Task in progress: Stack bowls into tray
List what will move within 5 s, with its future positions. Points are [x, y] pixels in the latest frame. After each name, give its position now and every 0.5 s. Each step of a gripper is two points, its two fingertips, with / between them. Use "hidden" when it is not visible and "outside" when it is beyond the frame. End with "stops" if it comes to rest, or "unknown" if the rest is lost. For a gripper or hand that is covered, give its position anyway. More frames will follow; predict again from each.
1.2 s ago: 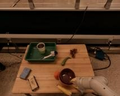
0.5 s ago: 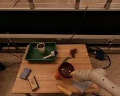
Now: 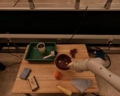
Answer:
dark maroon bowl: [63, 62] [62, 59] [61, 59] [59, 57] [50, 55] [44, 54] [41, 54] [39, 53] [37, 53] [35, 53] [34, 54]
robot's right gripper: [68, 69]/[66, 68] [67, 66]/[65, 64] [66, 66]/[65, 64] [65, 64]/[64, 63] [56, 60]/[54, 59] [49, 59]/[47, 58] [47, 57]/[45, 56] [45, 57]/[43, 56] [43, 57]/[41, 57] [40, 58]/[38, 57] [40, 59]/[34, 57]

